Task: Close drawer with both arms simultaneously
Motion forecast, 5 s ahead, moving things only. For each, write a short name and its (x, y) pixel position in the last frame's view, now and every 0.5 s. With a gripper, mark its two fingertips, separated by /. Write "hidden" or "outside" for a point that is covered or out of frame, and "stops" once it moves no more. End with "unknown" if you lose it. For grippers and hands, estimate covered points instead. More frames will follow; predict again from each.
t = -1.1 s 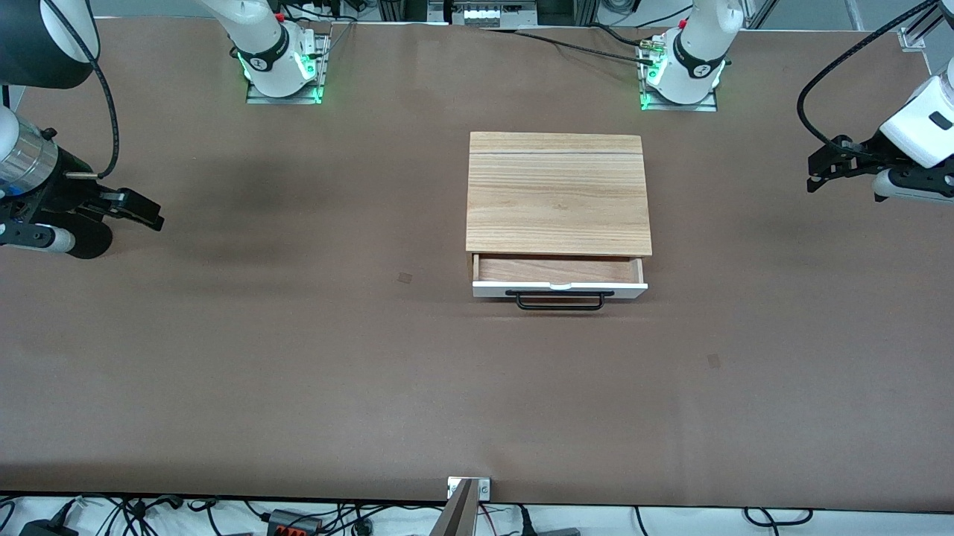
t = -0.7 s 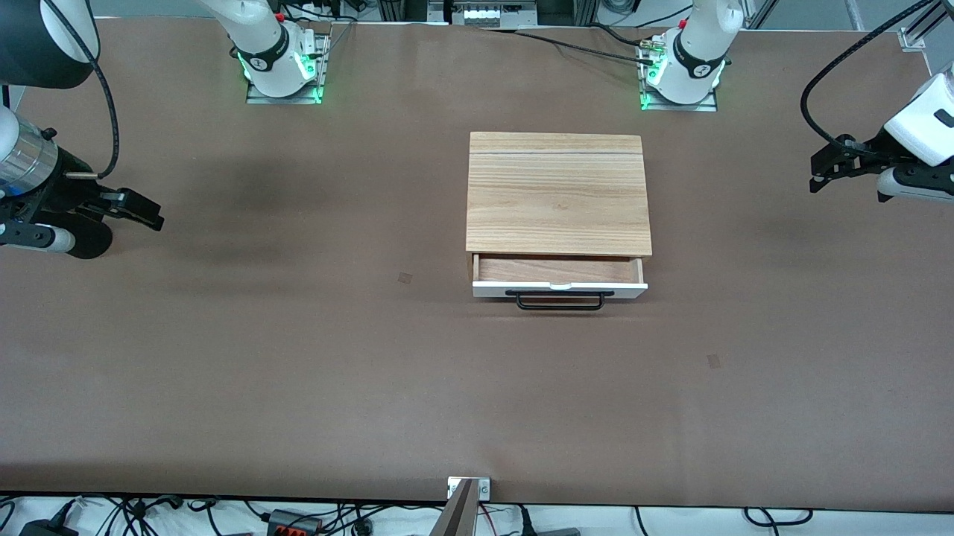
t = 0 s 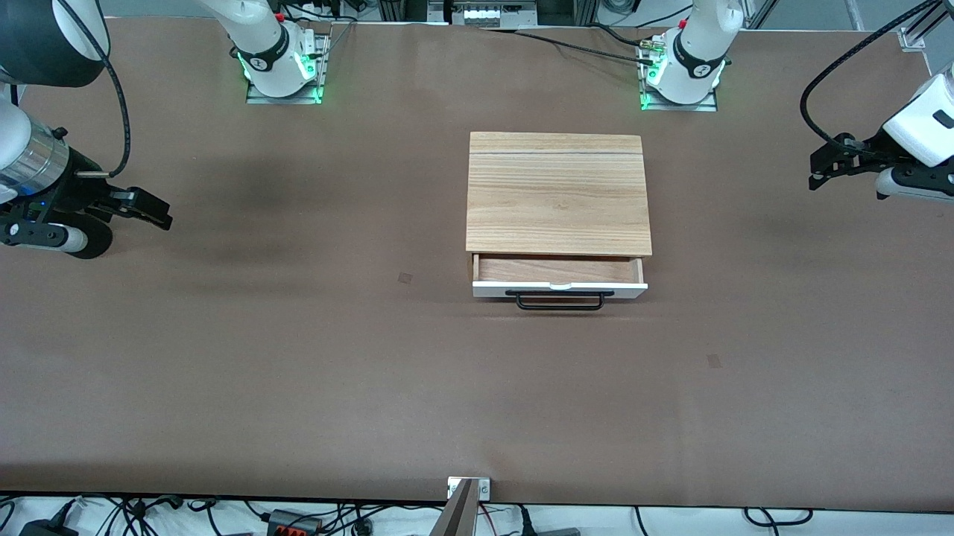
white drawer with black handle: (559, 280) (559, 280) (559, 280) (559, 280) (559, 280) (559, 279) (559, 278) (559, 275) (557, 269) (555, 262) (555, 259)
robot's left gripper: (811, 184)/(871, 191) (793, 200)/(852, 209) (741, 243)/(791, 253) (682, 287)/(727, 297) (629, 331)/(672, 337) (604, 334)/(643, 339) (599, 321)/(638, 326) (596, 312)/(632, 313) (592, 296)/(627, 297) (596, 274)/(630, 275) (600, 280)/(634, 281)
robot's right gripper: (113, 217)/(166, 224) (114, 216)/(167, 222) (135, 215)/(188, 219) (257, 262)/(301, 261) (363, 290)/(402, 292) (413, 318)/(450, 321) (442, 307)/(479, 309) (453, 293)/(490, 294) (451, 264)/(487, 263) (450, 254)/(486, 251) (442, 267)/(478, 265)

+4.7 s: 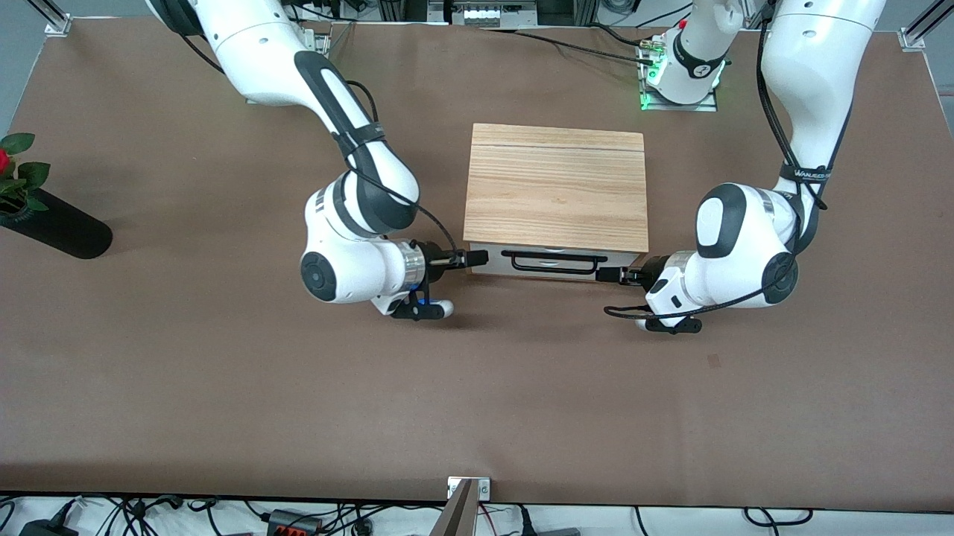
robot's left gripper: (596, 274)/(630, 275) (622, 278)/(658, 282) (714, 247)/(762, 252) (775, 216)/(833, 220) (781, 202)/(838, 206) (778, 187)/(835, 191) (788, 176)/(846, 180) stops
robot's right gripper: (449, 256)/(485, 254) (443, 267)/(479, 265) (382, 292)/(422, 290) (264, 284)/(310, 288) (129, 261)/(184, 265) (81, 235)/(140, 240) (124, 210)/(180, 210) (118, 201)/(174, 204) (136, 196)/(191, 204) stops

